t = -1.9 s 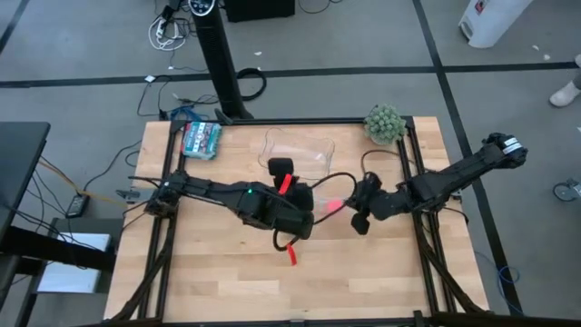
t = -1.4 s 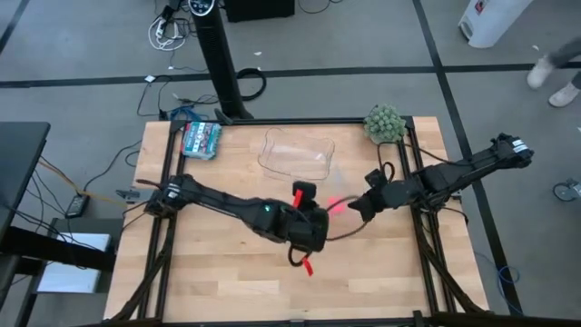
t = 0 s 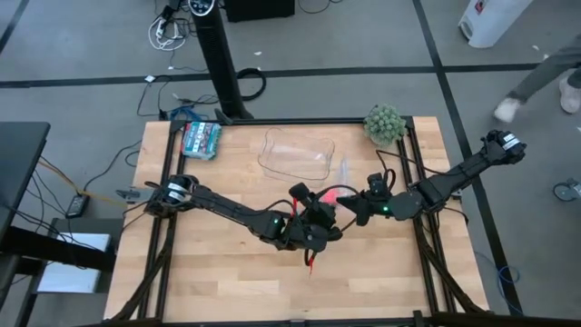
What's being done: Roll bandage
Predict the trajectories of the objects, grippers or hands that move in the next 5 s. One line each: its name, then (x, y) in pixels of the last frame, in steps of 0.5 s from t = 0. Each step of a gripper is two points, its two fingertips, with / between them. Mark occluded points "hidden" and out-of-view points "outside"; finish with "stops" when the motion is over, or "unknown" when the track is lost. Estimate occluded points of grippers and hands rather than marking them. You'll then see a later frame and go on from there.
pink bandage roll in clear bag: (330, 196) (328, 216) (325, 236) (321, 240) (321, 239) (333, 235) (333, 219) (331, 219) (328, 223) (323, 222) (321, 222)
robot's left gripper: (329, 188)/(337, 199) (332, 200)/(332, 200) (331, 225)/(331, 225) (324, 233)/(324, 233) (326, 232)/(326, 232) (315, 210)/(314, 219) (322, 212)/(322, 222) (323, 206)/(324, 216) (322, 206)/(322, 211) stops
robot's right gripper: (337, 200)/(338, 200) (342, 204)/(343, 200) (358, 221)/(356, 210) (344, 239)/(344, 227) (337, 230)/(337, 222) (348, 221)/(348, 221) (353, 213)/(353, 213) (349, 217)/(349, 217) (346, 222)/(346, 222) (339, 225)/(339, 218) (323, 222)/(325, 209)

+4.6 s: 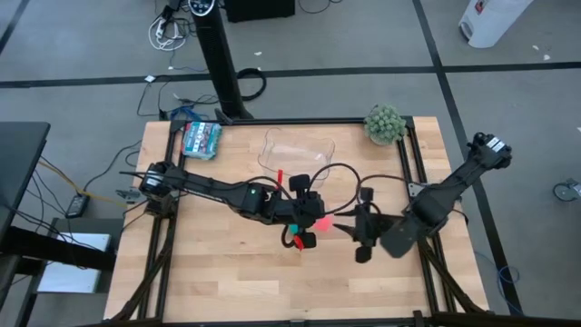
pink bandage roll in clear bag: (322, 222) (320, 222) (317, 221) hidden hidden (316, 227) (315, 232) (318, 232) (320, 238) (329, 238) (338, 240)
robot's left gripper: (322, 208)/(322, 208) (323, 209)/(323, 209) (321, 209)/(321, 209) (321, 206)/(321, 206) (321, 205)/(321, 205) (318, 211)/(318, 211) (317, 213)/(317, 213) (318, 215)/(318, 216) (327, 227)/(327, 227) (329, 224)/(329, 225) (333, 219)/(333, 222)
robot's right gripper: (334, 224)/(334, 215) (322, 220)/(324, 208) (324, 213)/(324, 213) (330, 218)/(330, 218) (336, 223)/(336, 223) (338, 237)/(339, 232) (336, 237)/(337, 228) (331, 234)/(332, 220) (335, 246)/(331, 234) (344, 239)/(344, 239) (354, 234)/(354, 234)

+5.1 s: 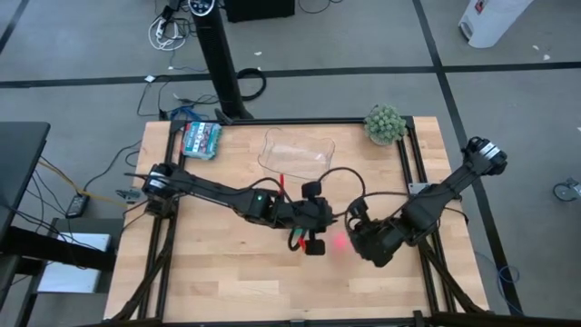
pink bandage roll in clear bag: (340, 241) (336, 237) (332, 235) (331, 234) (328, 225) (326, 220) (325, 218) (324, 215) (321, 208) (318, 202) (318, 203)
robot's left gripper: (336, 216)/(336, 219) (331, 218)/(332, 223) (327, 216)/(329, 224) (326, 225)/(326, 227) (317, 214)/(317, 215) (318, 206)/(318, 206) (315, 209)/(315, 209) (318, 201)/(318, 201) (318, 195)/(318, 195) (310, 192)/(310, 192) (309, 195)/(309, 195)
robot's right gripper: (350, 235)/(350, 235) (337, 227)/(337, 227) (332, 228)/(332, 228) (329, 223)/(329, 223) (326, 236)/(326, 236) (320, 242)/(319, 238) (321, 237)/(321, 231) (323, 239)/(325, 231) (308, 236)/(311, 226) (295, 228)/(303, 213) (302, 232)/(307, 218)

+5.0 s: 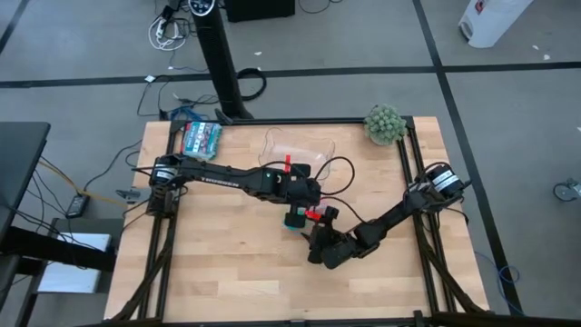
pink bandage roll in clear bag: (318, 203) (319, 200) (318, 200) (318, 200) (317, 200) (317, 200) (318, 204) (320, 209) (322, 214) (319, 232) (320, 229)
teal bandage roll: (293, 221) (295, 219) (297, 216) (298, 215) (306, 214) (315, 212) (320, 220) (325, 231) (330, 242) (368, 256) (382, 305)
robot's left gripper: (309, 195)/(309, 195) (310, 196)/(310, 196) (310, 197)/(310, 197) (310, 197)/(310, 197) (310, 197)/(310, 197) (314, 199)/(314, 199) (317, 202)/(317, 202) (324, 205)/(324, 205) (318, 209)/(318, 209) (313, 208)/(313, 208) (312, 209)/(312, 209)
robot's right gripper: (302, 232)/(307, 218) (300, 225)/(304, 213) (302, 224)/(305, 213) (304, 219)/(304, 215) (322, 227)/(322, 227) (323, 208)/(323, 208) (326, 206)/(326, 206) (326, 211)/(326, 211) (327, 205)/(327, 205) (335, 234)/(335, 234) (381, 304)/(381, 303)

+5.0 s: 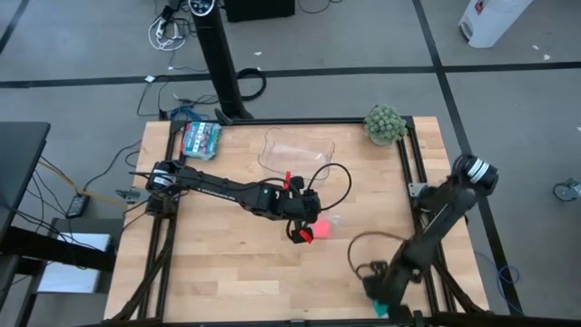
teal bandage roll: (382, 305) (382, 299) (383, 280) (383, 268) (382, 267) (381, 263) (379, 258) (376, 255) (372, 254) (370, 254) (365, 250)
robot's right gripper: (381, 304)/(381, 303) (382, 295)/(382, 295) (384, 239)/(384, 239) (380, 288)/(380, 288) (380, 288)/(380, 288) (388, 286)/(388, 279) (386, 275)/(388, 259) (382, 261)/(382, 245) (374, 262)/(371, 248) (372, 258)/(370, 248) (368, 254)/(367, 246)

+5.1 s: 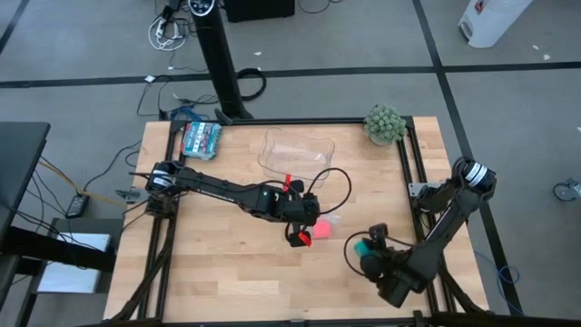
pink bandage roll in clear bag: (320, 229) (326, 226) (327, 224) (328, 223) hidden hidden (334, 218) (340, 215) hidden hidden hidden
teal bandage roll: (364, 249) (346, 234) (334, 227) (333, 224) (329, 225) (328, 221) (338, 226) (343, 234) (342, 237) (334, 230) (332, 225)
robot's left gripper: (310, 213)/(310, 213) (322, 217)/(322, 217) (326, 220)/(326, 220) (328, 218)/(328, 218) (332, 216)/(332, 216) (329, 217)/(329, 218) (335, 221)/(335, 221) (344, 225)/(344, 225) (338, 225)/(338, 226) (333, 221)/(333, 221) (330, 225)/(330, 225)
robot's right gripper: (365, 253)/(364, 245) (341, 231)/(344, 222) (331, 231)/(335, 223) (330, 228)/(334, 220) (328, 229)/(331, 221) (325, 223)/(329, 216) (332, 227)/(336, 220) (338, 240)/(340, 230) (338, 244)/(340, 234) (332, 230)/(335, 222) (332, 227)/(334, 220)

